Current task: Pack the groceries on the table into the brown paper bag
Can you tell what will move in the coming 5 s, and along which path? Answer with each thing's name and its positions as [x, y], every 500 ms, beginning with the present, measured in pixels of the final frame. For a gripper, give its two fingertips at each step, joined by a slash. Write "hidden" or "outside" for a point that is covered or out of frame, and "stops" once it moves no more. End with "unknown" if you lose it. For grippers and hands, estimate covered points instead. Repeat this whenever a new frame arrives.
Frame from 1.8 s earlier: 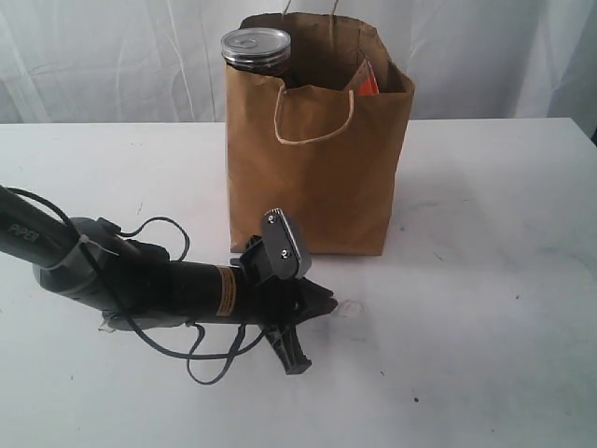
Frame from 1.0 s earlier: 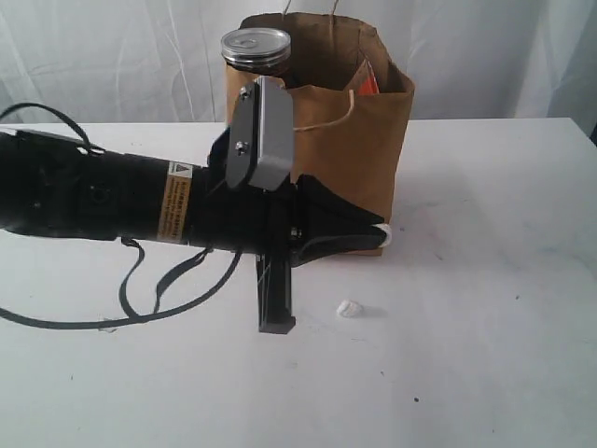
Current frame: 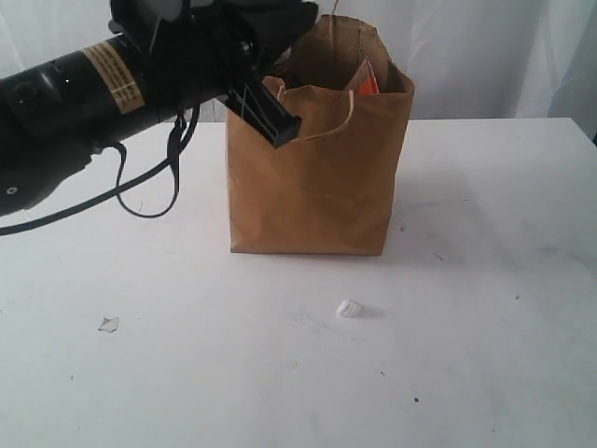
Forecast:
robot's left gripper: [296, 1]/[307, 10] [275, 29]/[285, 35] [307, 23]/[319, 28] [300, 30]/[343, 49] [266, 56]/[310, 75] [210, 30]/[260, 51] [179, 74]/[187, 77] [301, 201]/[304, 203] [302, 245]/[330, 286] [331, 261]/[364, 301] [343, 285]/[368, 341]

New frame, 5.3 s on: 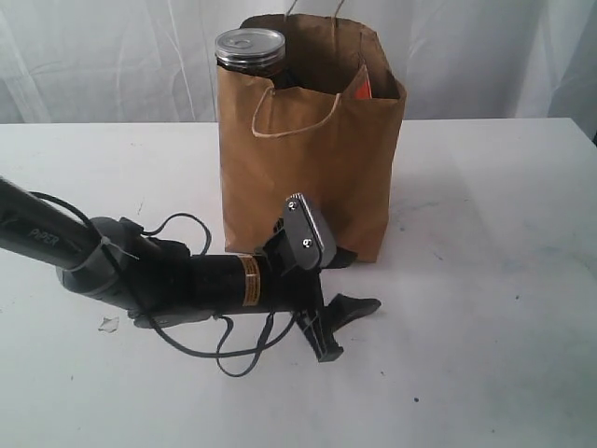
small white lump: hidden [350, 308] [352, 260] [355, 200] [358, 140] [301, 64] [258, 17] hidden hidden hidden hidden
robot's left gripper: [355, 261]/[383, 308] [354, 294]/[368, 328] [354, 307]/[357, 314] [370, 270]/[373, 277] [356, 143]/[359, 151] [249, 62]/[254, 69] outside outside [316, 34]/[344, 47] [266, 30]/[323, 55] [212, 19]/[272, 42]

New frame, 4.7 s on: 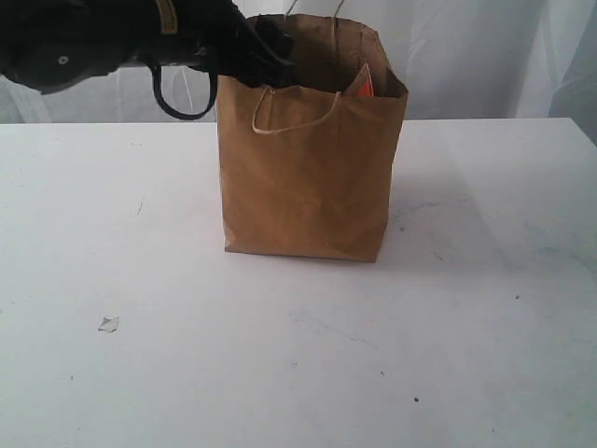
robot's left gripper: [231, 15]/[292, 40] [210, 3]/[250, 17] outside outside outside outside outside outside outside stops

